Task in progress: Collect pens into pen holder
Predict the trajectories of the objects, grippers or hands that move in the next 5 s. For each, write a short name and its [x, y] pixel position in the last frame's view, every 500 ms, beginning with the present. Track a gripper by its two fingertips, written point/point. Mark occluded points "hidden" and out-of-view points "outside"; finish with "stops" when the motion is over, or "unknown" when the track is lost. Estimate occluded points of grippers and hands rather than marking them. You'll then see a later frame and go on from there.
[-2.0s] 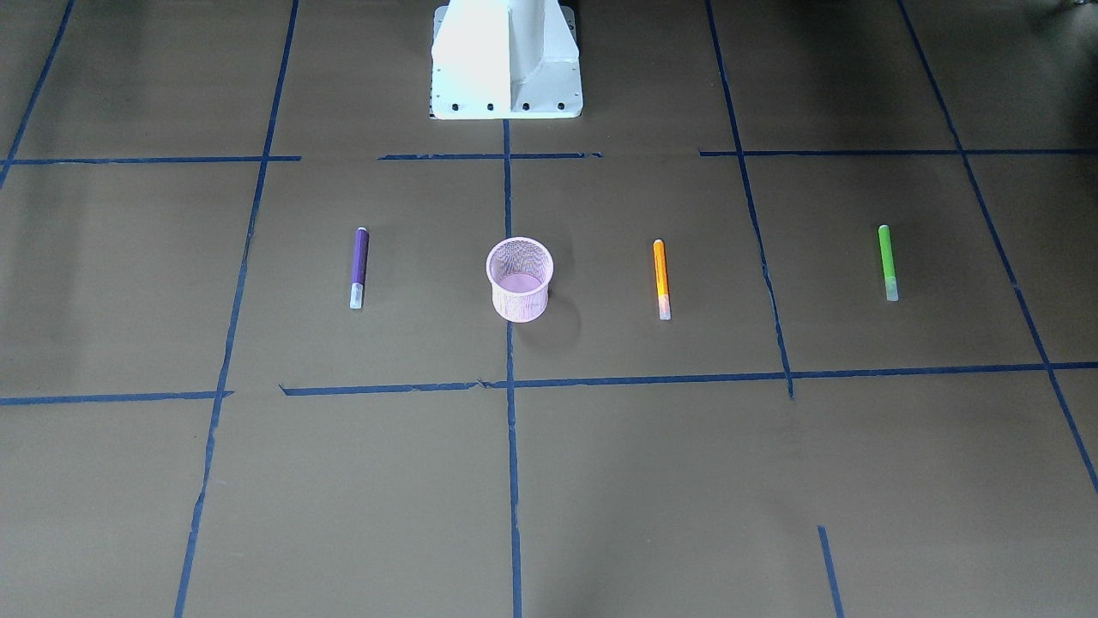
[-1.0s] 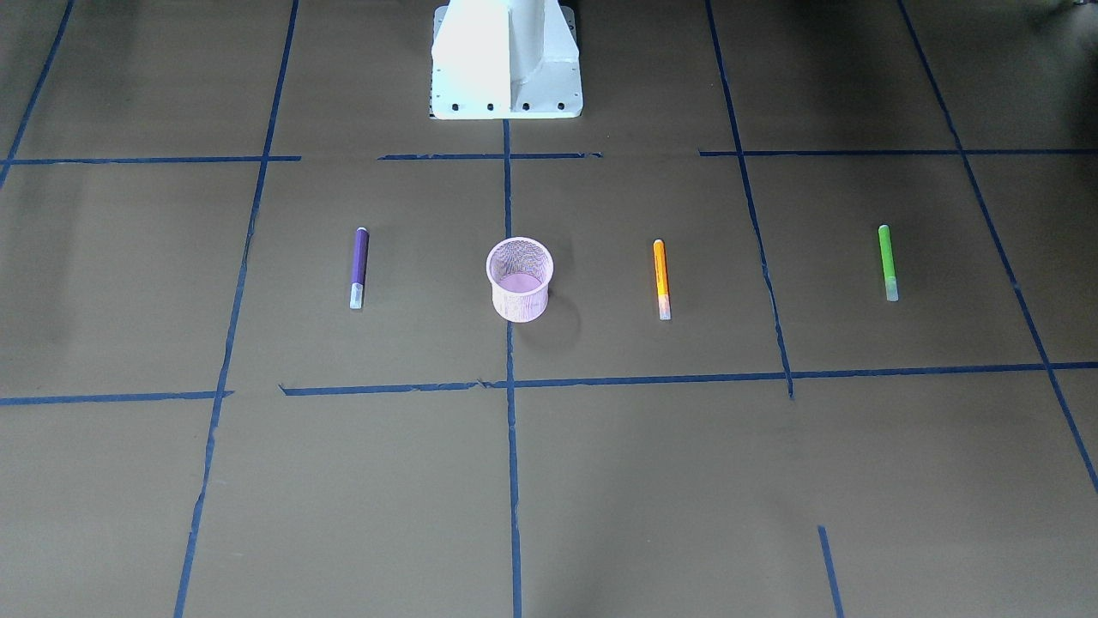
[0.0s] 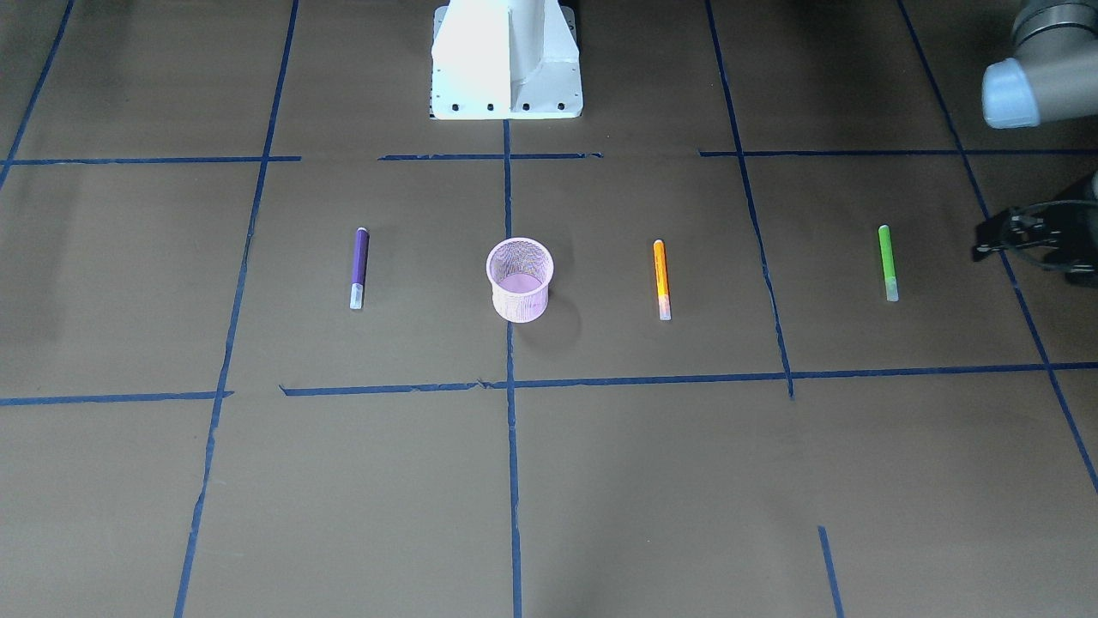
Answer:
robot's left gripper: [1037, 264]/[972, 256] [955, 272]/[895, 257] [954, 273]/[895, 257] [946, 274]/[888, 258] [934, 283]/[879, 266] [935, 294]/[881, 278] [922, 295]/[868, 283] [921, 291]/[866, 279] [911, 289]/[864, 279] [905, 289]/[864, 279] [901, 288]/[868, 280]

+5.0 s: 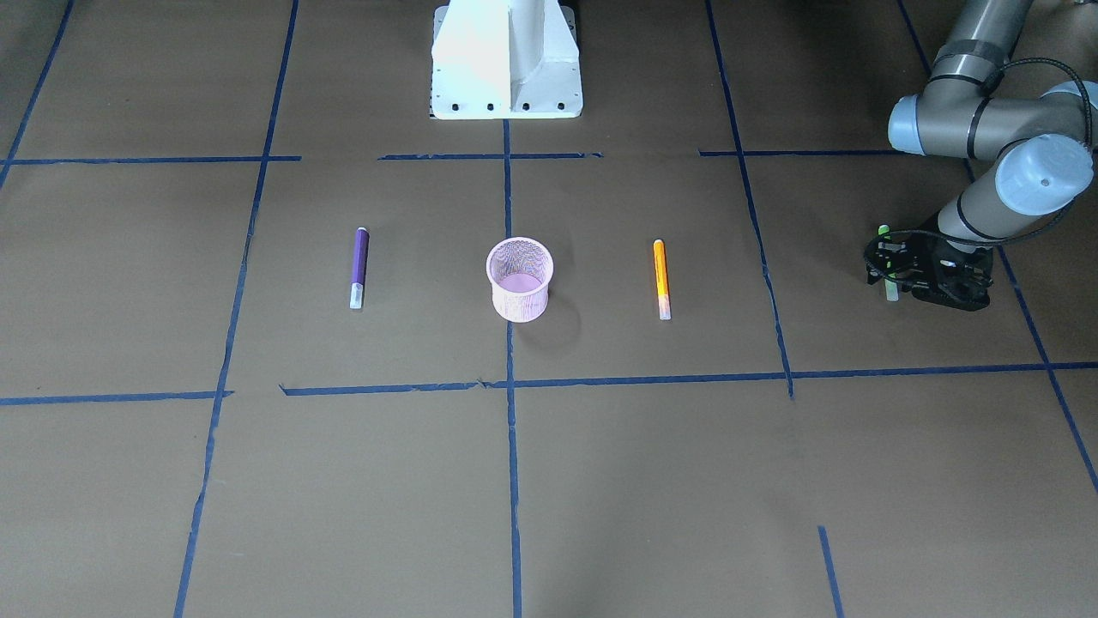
green highlighter pen: [887, 263] [886, 262] [884, 261] [868, 262] [810, 266] [751, 269] [676, 272] [587, 274] [557, 275] [541, 275] [524, 275]
robot's left gripper: [902, 288]/[867, 280] [895, 287]/[872, 282] [888, 286]/[878, 284] [883, 283]/[873, 280] [864, 268]/[853, 264] [770, 287]/[758, 282] [648, 303]/[637, 295] [573, 296]/[563, 287] [504, 275]/[495, 264] [488, 271]/[480, 260] [504, 292]/[495, 281]

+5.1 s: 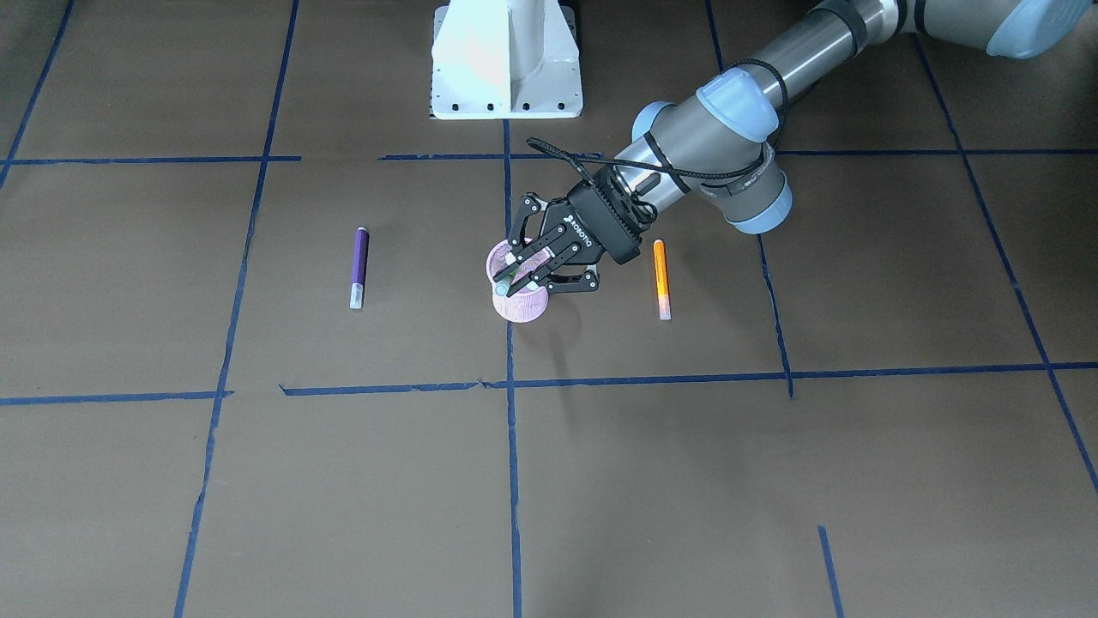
robot's left gripper: [506, 294]/[497, 283] [509, 296]/[498, 283] [534, 310]/[489, 257] [595, 326]/[536, 280] [661, 313]/[595, 283] [689, 300]/[622, 279] [698, 290]/[630, 270] stops

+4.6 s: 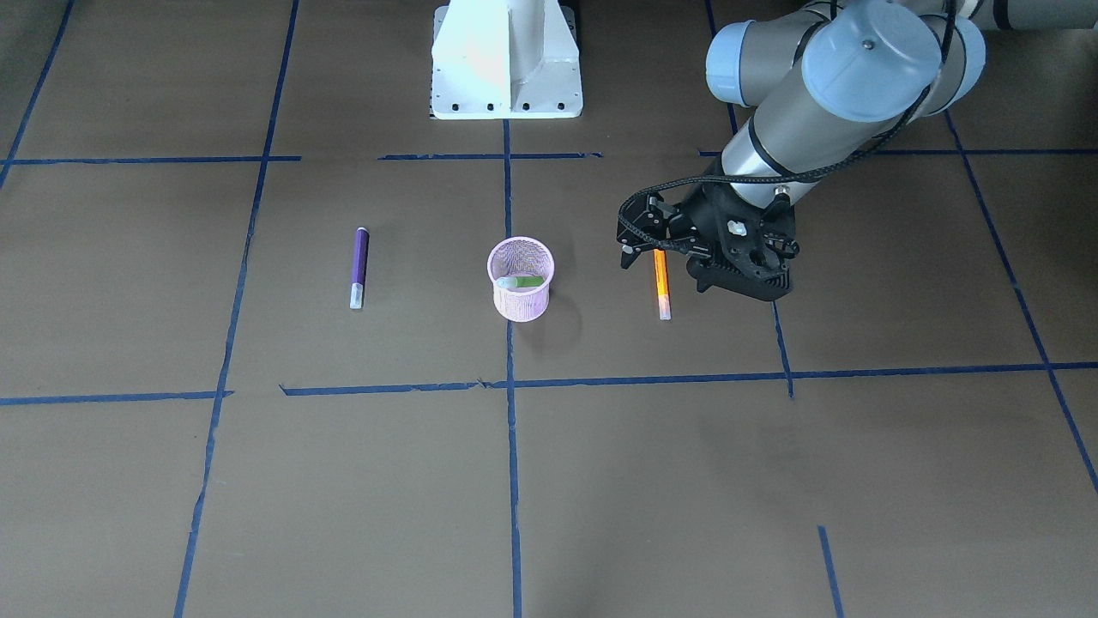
yellow highlighter pen: hidden hidden hidden hidden [240, 345] [402, 298] [503, 259] [519, 256] [517, 273] [524, 274] [527, 273]
robot's left gripper: [697, 286]/[628, 264] [707, 287]/[638, 266] [734, 294]/[667, 273] [744, 299]/[683, 277] [749, 295]/[688, 279] [733, 294]/[672, 283] [719, 293]/[659, 283] [712, 288]/[653, 278] [711, 286]/[653, 275] [702, 280]/[644, 268] [700, 280]/[642, 268]
robot's right gripper: outside outside outside [48, 315]/[35, 318] [278, 320]/[265, 323] [439, 283]/[427, 288] [516, 248]/[503, 253] [524, 243]/[512, 247] [521, 271]/[510, 275] [528, 275]/[516, 279] [530, 269]/[519, 274]

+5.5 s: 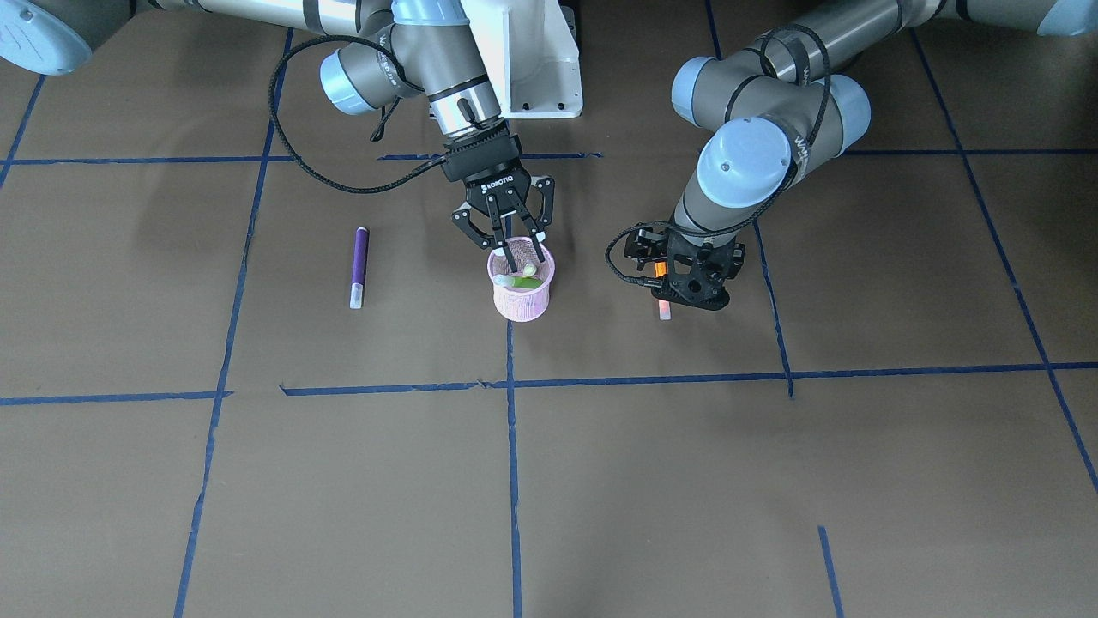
robot's left gripper: [699, 279]/[642, 267] [700, 280]/[642, 268] [693, 274]/[637, 261] [689, 273]/[634, 261] [687, 287]/[632, 274] [687, 291]/[634, 279] [674, 291]/[646, 285] [673, 292]/[649, 287] [672, 293]/[651, 288] [668, 292]/[656, 290] [673, 296]/[663, 294]
robot's right gripper: [539, 263]/[517, 271] [562, 253]/[498, 278] [533, 292]/[463, 317] [463, 320]/[392, 342] [430, 323]/[359, 344] stops

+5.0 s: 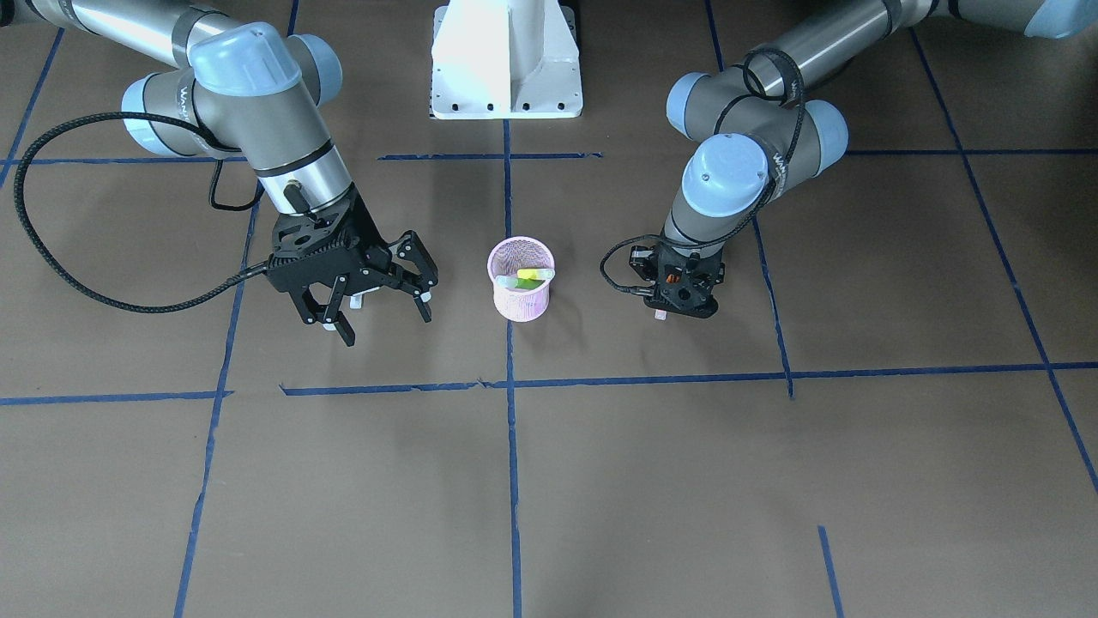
orange highlighter pen: [659, 280] [669, 285] [671, 288] [655, 287] [635, 276] [618, 266] [610, 267] [602, 268] [580, 264] [555, 260] [530, 255]
robot's left gripper: [672, 295]/[661, 293] [684, 299]/[673, 296] [680, 299]/[668, 297] [662, 297]/[649, 294] [643, 287]/[630, 284] [620, 278]/[606, 275] [616, 277]/[602, 274] [595, 283]/[581, 279] [573, 313]/[561, 306] [568, 327]/[558, 318] [534, 278]/[527, 268]
robot's right gripper: [424, 320]/[354, 342] [390, 323]/[323, 339] [390, 302]/[326, 313] [395, 289]/[328, 294] [364, 295]/[299, 299] [381, 295]/[320, 297] [391, 279]/[331, 281] stops

